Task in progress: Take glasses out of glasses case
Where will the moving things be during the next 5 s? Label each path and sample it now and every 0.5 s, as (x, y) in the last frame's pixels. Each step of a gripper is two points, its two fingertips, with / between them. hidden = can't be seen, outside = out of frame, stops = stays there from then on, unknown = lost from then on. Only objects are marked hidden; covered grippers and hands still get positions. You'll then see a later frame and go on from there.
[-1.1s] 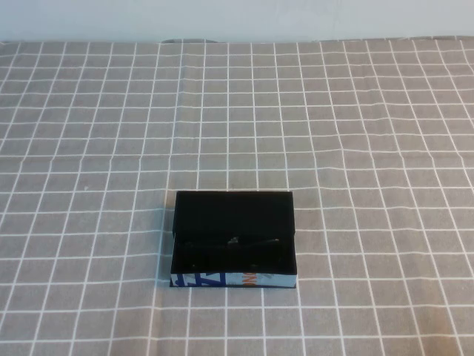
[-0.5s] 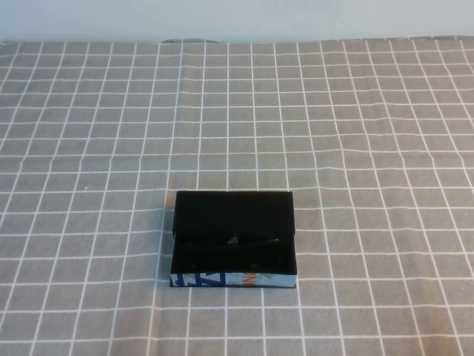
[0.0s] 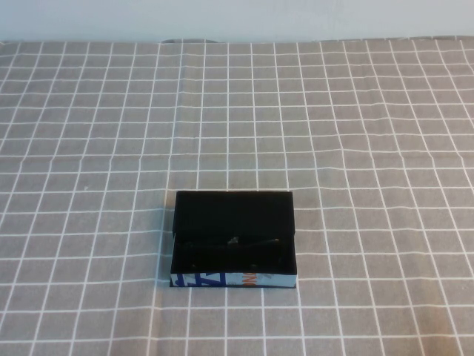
black-framed glasses: (233, 254) (233, 254) (233, 254) (233, 254) (233, 258) (234, 263) (234, 263) (234, 263) (258, 248) (317, 209) (359, 231)
robot's right gripper: outside outside outside (396, 229)/(396, 229) (262, 244)/(264, 235) (233, 254)/(233, 236) (238, 262)/(237, 244) (240, 262)/(240, 246) (241, 259)/(240, 253) (267, 185)/(269, 181) (370, 246)/(375, 246)

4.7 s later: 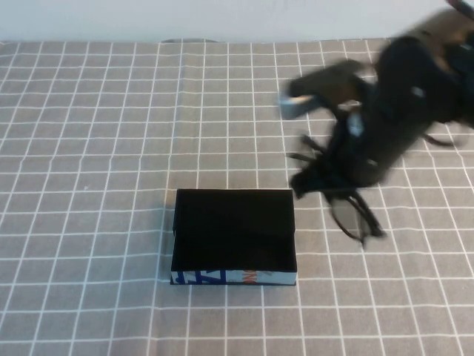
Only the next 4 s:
black-framed glasses: (341, 193) (371, 257) (375, 267) stops
robot's right gripper: (333, 193)/(338, 191) (369, 261)/(374, 262) (355, 260)/(380, 264) (439, 260)/(450, 261) outside outside outside outside outside

